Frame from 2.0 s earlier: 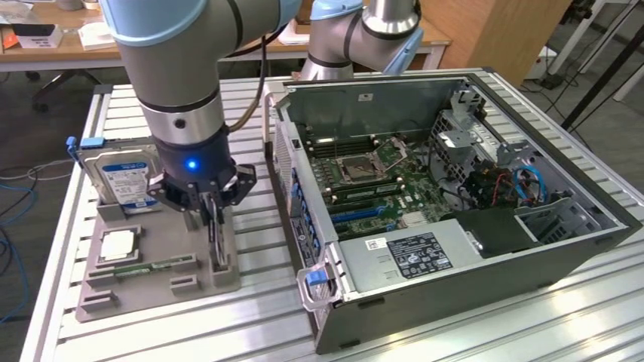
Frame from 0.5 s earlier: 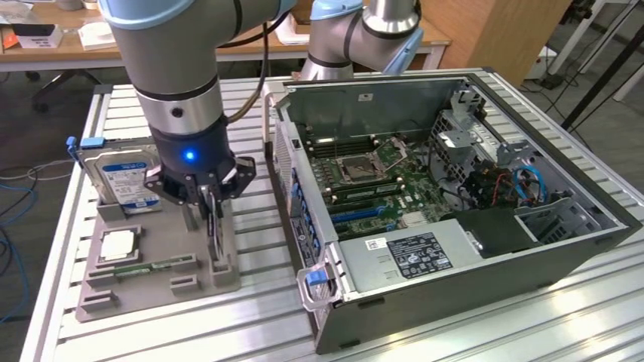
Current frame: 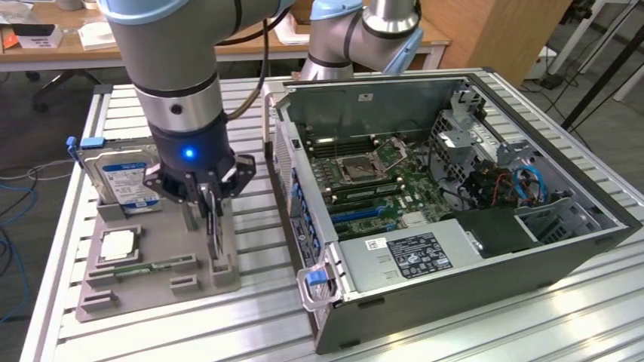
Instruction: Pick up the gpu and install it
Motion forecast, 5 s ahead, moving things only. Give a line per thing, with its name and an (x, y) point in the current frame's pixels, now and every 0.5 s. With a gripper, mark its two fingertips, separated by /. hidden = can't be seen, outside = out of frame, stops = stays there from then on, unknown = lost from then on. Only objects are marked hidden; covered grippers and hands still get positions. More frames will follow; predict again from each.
graphics card: (213, 221) (213, 220) (212, 219) (212, 219) (212, 218) (212, 216) (211, 214) (210, 211) (209, 209) (209, 205) (208, 202)
gripper: (218, 212)/(207, 214) (218, 211)/(206, 212) (218, 211)/(206, 212) (218, 211)/(206, 212) (218, 209)/(206, 210) (218, 207)/(205, 208) (217, 205)/(205, 206) (217, 203)/(204, 204) (216, 200)/(204, 202) (216, 198)/(203, 199) (215, 195)/(203, 196)

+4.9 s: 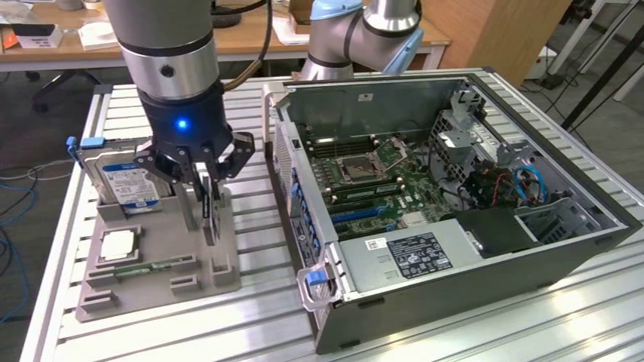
graphics card: (208, 203) (208, 200) (208, 197) (207, 195) (207, 192) (206, 190) (206, 188) (205, 186) (205, 185) (204, 182) (203, 178)
gripper: (215, 195)/(203, 197) (215, 193)/(202, 194) (214, 191)/(202, 192) (214, 188)/(201, 190) (214, 186)/(201, 188) (213, 185)/(200, 186) (213, 183)/(200, 185) (213, 181)/(200, 183) (212, 179)/(199, 181) (212, 176)/(198, 177) (211, 172)/(197, 174)

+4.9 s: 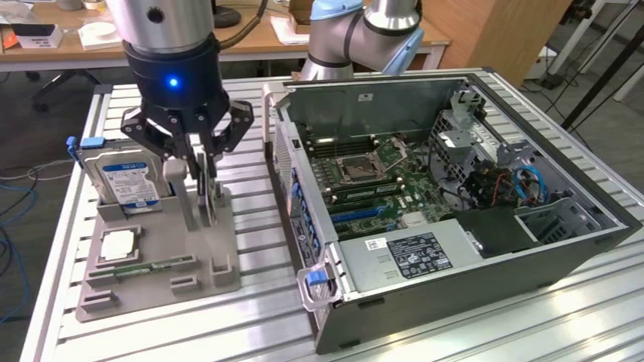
graphics card: (203, 179) (203, 175) (202, 172) (201, 169) (201, 168) (201, 167) (201, 166) (201, 164) stops
gripper: (211, 173)/(198, 174) (210, 169)/(197, 170) (210, 165)/(196, 167) (209, 163)/(195, 165) (209, 163)/(195, 164) (209, 162)/(195, 164) (209, 160)/(195, 162) (208, 159)/(194, 160) (208, 157)/(194, 159) stops

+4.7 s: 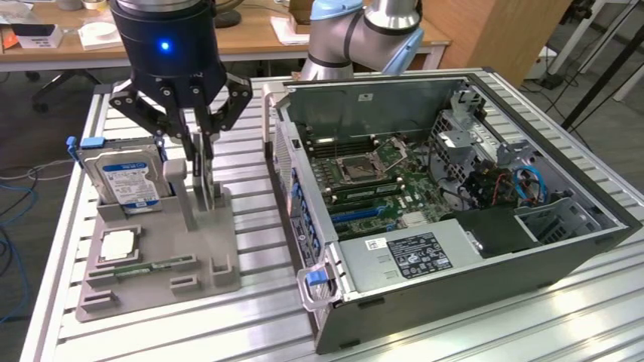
graphics card: (200, 161) (200, 159) (199, 156) (199, 154) (198, 150) (197, 147) (197, 143) (196, 140) (196, 138) stops
gripper: (208, 155)/(193, 156) (207, 153)/(193, 154) (207, 150)/(192, 151) (206, 146)/(192, 148) (206, 143)/(191, 145) (205, 139)/(190, 140) (204, 136)/(189, 137) (204, 133)/(188, 134) (203, 130)/(188, 131) stops

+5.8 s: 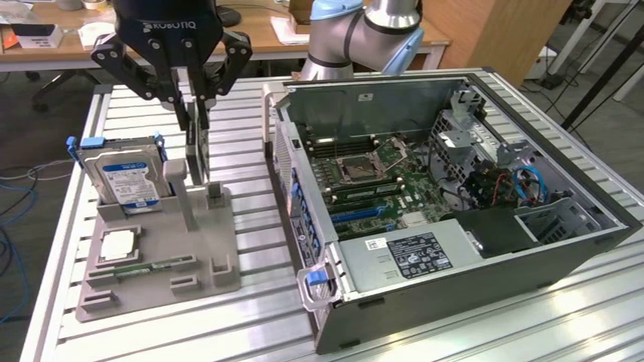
graphics card: (195, 133) (197, 133) (198, 133) (199, 132) (203, 132) (207, 132) (212, 131) (217, 131) (222, 130) (226, 129) (230, 129)
gripper: (204, 126)/(188, 127) (205, 125)/(190, 127) (207, 125)/(191, 126) (209, 125)/(193, 126) (212, 125)/(197, 126) (217, 124)/(202, 125) (222, 124)/(206, 125) (226, 123)/(211, 125) (231, 123)/(216, 124) (235, 123)/(220, 124) (239, 122)/(225, 123)

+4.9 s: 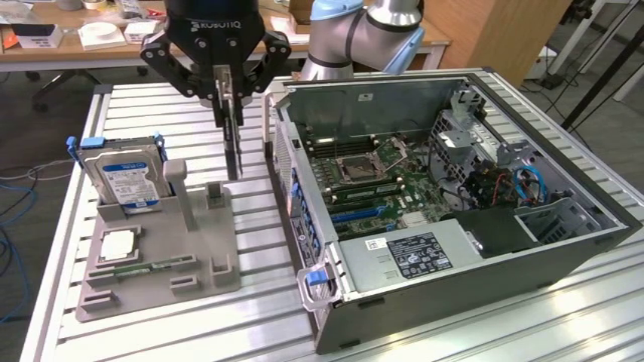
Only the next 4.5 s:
graphics card: (229, 129) (234, 128) (239, 128) (245, 127) (250, 126) (255, 126) (260, 125) (265, 125) (270, 124) (273, 124)
gripper: (239, 122)/(224, 123) (243, 122)/(228, 123) (248, 121)/(233, 122) (253, 121)/(238, 122) (257, 121)/(242, 122) (261, 120)/(247, 121) (266, 120)/(252, 121) (271, 119)/(256, 120) (274, 119)/(260, 120) (278, 119)/(264, 120)

